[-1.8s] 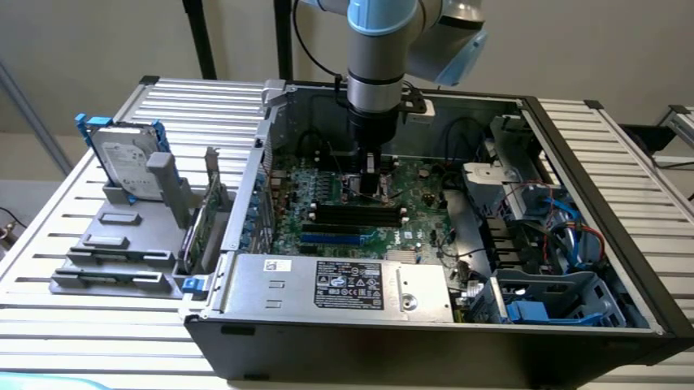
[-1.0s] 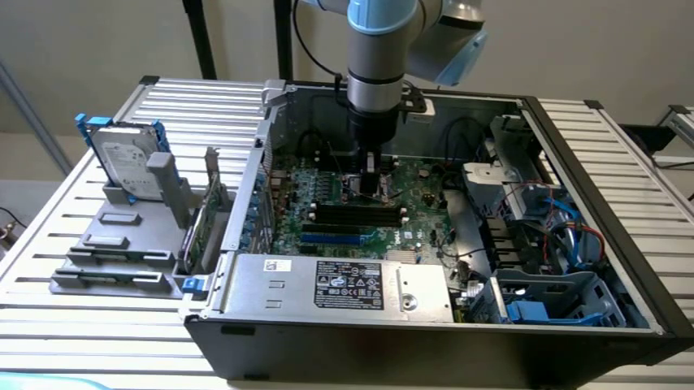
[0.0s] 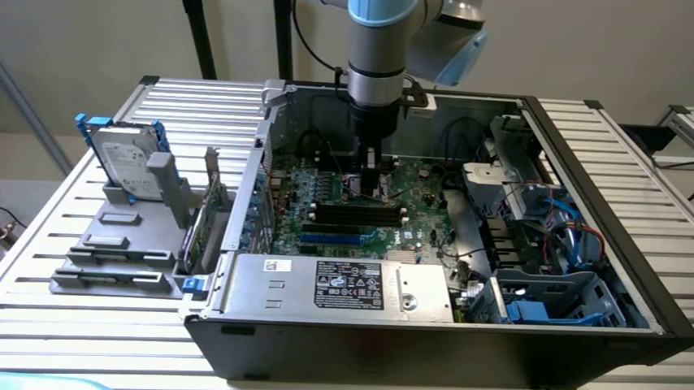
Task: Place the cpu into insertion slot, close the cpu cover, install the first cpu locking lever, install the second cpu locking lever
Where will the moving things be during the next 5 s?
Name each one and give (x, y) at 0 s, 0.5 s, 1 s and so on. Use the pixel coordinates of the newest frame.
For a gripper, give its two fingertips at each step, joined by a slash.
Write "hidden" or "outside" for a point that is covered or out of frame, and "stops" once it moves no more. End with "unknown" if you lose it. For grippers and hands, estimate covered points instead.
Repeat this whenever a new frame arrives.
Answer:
gripper: (366, 197)/(365, 177) (365, 192)/(365, 180) (361, 188)/(361, 183) (350, 185)/(350, 185) (341, 184)/(341, 183) (341, 183)/(341, 183) (341, 183)/(341, 183) (341, 183)/(341, 183) (342, 183)/(342, 183) (352, 182)/(352, 182) (363, 178)/(363, 178)

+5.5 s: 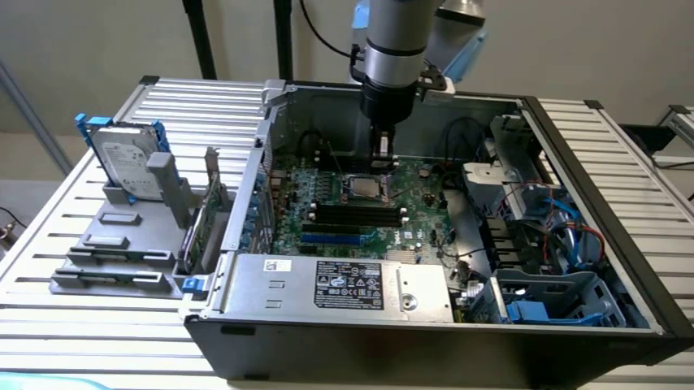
gripper: (374, 174)/(374, 174) (386, 170)/(386, 169) (399, 167)/(399, 167) (413, 166)/(413, 166) (426, 167)/(426, 167) (432, 171)/(432, 171) (431, 177)/(431, 177) (428, 178)/(428, 178) (424, 177)/(424, 177) (417, 176)/(417, 176) (411, 175)/(411, 175)

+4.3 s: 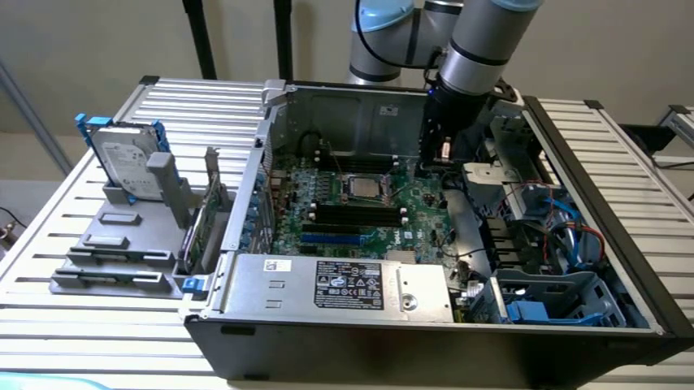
metal CPU socket cover: (401, 184) (396, 179) (389, 175) (382, 175) (375, 178) (370, 181) (369, 183) stops
gripper: (420, 177)/(420, 176) (414, 176)/(414, 175) (405, 174)/(405, 174) (392, 173)/(392, 173) (380, 172)/(380, 172) (371, 173)/(371, 173) (366, 176)/(366, 175) (360, 180)/(360, 179) (351, 182)/(351, 182) (343, 182)/(343, 182) (342, 181)/(342, 181)

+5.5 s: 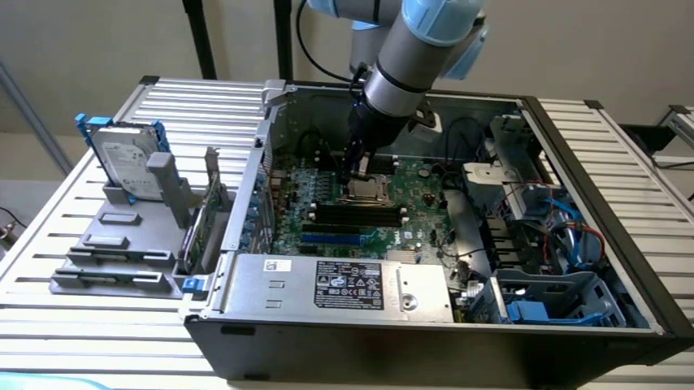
gripper: (342, 183)/(342, 183) (342, 184)/(342, 184) (342, 184)/(342, 184) (343, 186)/(343, 185) (343, 188)/(343, 187) (343, 188)/(343, 188) (343, 189)/(343, 189) (343, 189)/(343, 188) (342, 184)/(342, 184) (331, 182)/(331, 182) (321, 182)/(321, 181)

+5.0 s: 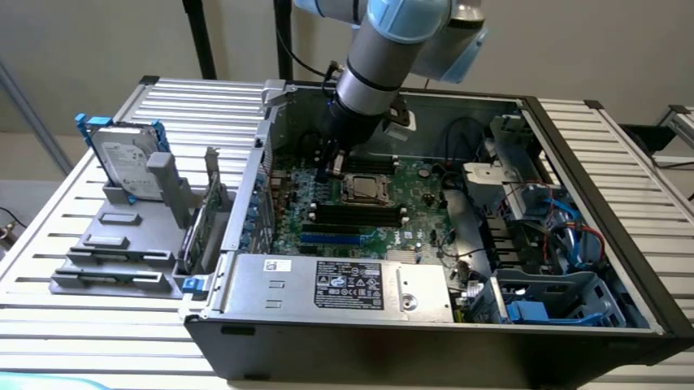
gripper: (321, 182)/(321, 181) (321, 182)/(321, 181) (321, 182)/(321, 181) (321, 182)/(321, 182) (320, 183)/(320, 183) (318, 180)/(318, 180) (317, 175)/(317, 175) (317, 172)/(317, 172) (318, 169)/(318, 169) (319, 166)/(319, 166) (319, 163)/(319, 162)

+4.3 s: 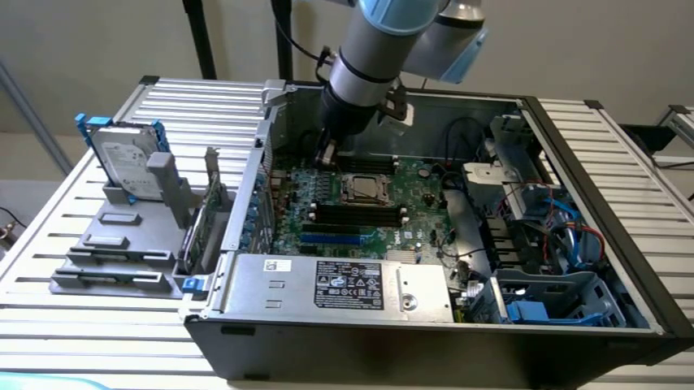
gripper: (318, 168)/(318, 167) (319, 164)/(319, 164) (319, 161)/(319, 160) (315, 159)/(315, 159) (315, 157)/(316, 157) (316, 155)/(316, 155) (317, 151)/(317, 151) (319, 148)/(319, 148) (321, 147)/(321, 147) (325, 147)/(325, 147) (333, 148)/(333, 147)

